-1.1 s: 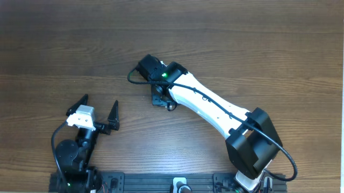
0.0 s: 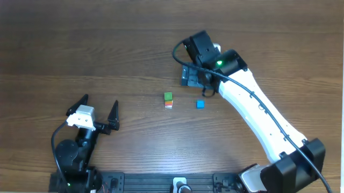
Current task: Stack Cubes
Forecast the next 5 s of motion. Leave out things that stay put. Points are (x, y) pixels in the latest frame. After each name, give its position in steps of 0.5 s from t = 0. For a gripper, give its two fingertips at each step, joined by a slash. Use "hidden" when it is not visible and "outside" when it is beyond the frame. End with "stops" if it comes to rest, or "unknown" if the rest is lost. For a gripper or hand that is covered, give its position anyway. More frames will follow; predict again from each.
robot's right gripper: (189, 77)/(216, 80) (193, 101)/(214, 103) (193, 104)/(211, 103) (195, 104)/(207, 104) (198, 104)/(204, 104) (200, 101)/(203, 101) (180, 89)/(184, 89) (168, 98)/(172, 97) stops

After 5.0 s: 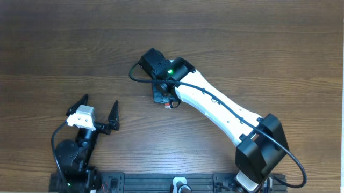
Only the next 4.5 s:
robot's right gripper: (168, 95)/(172, 95) (167, 95)/(171, 94) (162, 95)/(175, 94) (159, 85)/(185, 83) (203, 44)/(231, 45) (240, 59)/(270, 64) (247, 87)/(277, 91) (241, 98)/(271, 99) stops

